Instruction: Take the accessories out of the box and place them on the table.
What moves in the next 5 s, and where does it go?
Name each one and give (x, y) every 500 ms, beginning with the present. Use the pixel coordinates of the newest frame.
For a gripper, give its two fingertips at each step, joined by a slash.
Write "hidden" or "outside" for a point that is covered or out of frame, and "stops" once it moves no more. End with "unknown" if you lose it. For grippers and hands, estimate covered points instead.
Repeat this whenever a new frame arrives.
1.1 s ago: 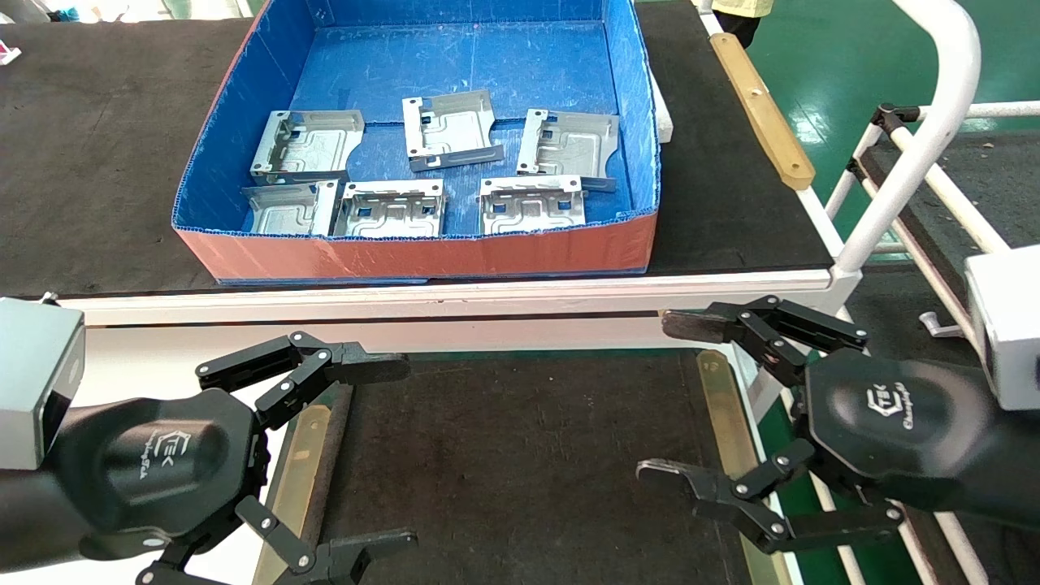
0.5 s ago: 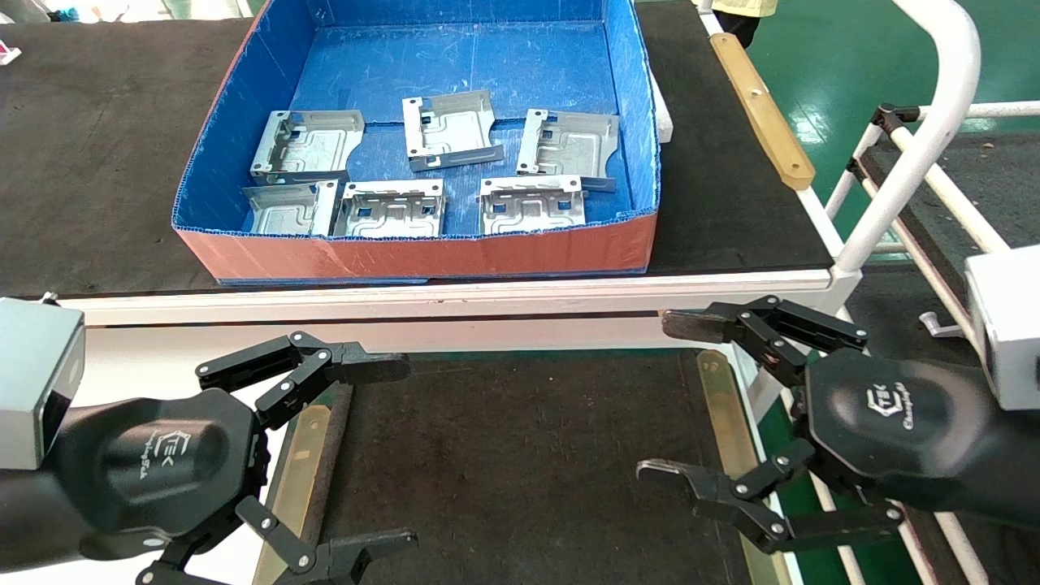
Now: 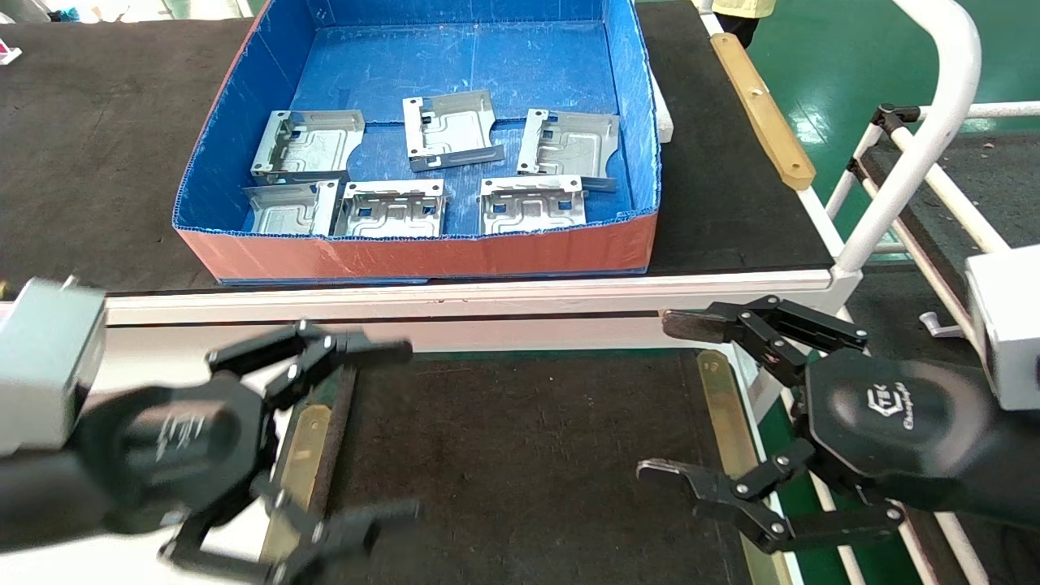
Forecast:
stamped metal bracket: (452, 128) (452, 128) (452, 128) (452, 128) (452, 128) (452, 128) (452, 128) (451, 129) (450, 130) (454, 128) (489, 67)
robot's left gripper: (424, 439)/(405, 323) (449, 236)/(408, 171) (440, 139)/(389, 98) (429, 124)/(374, 94) (432, 122)/(376, 97) (429, 131)/(373, 109) (430, 138)/(373, 116) (428, 136)/(376, 117) (422, 133)/(387, 120) (419, 126)/(405, 121) (450, 51)/(441, 48)
robot's right gripper: (715, 444)/(718, 330) (715, 444)/(718, 330) (715, 444)/(718, 330) (715, 444)/(718, 330) (715, 444)/(718, 330) (715, 444)/(718, 330) (715, 443)/(718, 330) (708, 434)/(712, 335) (695, 409)/(699, 350) (690, 386)/(691, 369) (690, 380)/(690, 374)

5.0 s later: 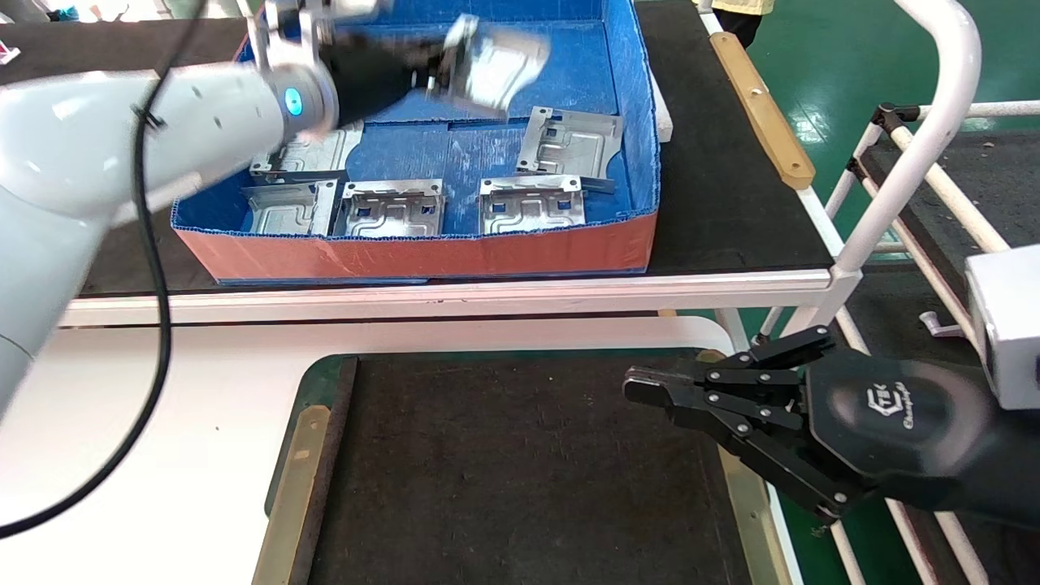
stamped metal bracket: (489, 67) (507, 29) (516, 123) (523, 251) (550, 358) (588, 451) (620, 513) (625, 457) (640, 456) stops
robot's left gripper: (450, 51)/(441, 48) outside (478, 58)/(469, 48) (505, 197)/(500, 184) (539, 344)/(536, 329) (585, 446)/(584, 431) (613, 445)/(612, 434) (614, 412)/(613, 402) (633, 418)/(631, 407) (637, 416)/(634, 404) (634, 421)/(627, 393)
robot's right gripper: (690, 380)/(690, 374) (690, 380)/(690, 374) (690, 380)/(690, 374) (690, 380)/(690, 374) (690, 380)/(690, 374) (690, 392)/(692, 363) (699, 417)/(702, 344) (712, 438)/(715, 332) stops

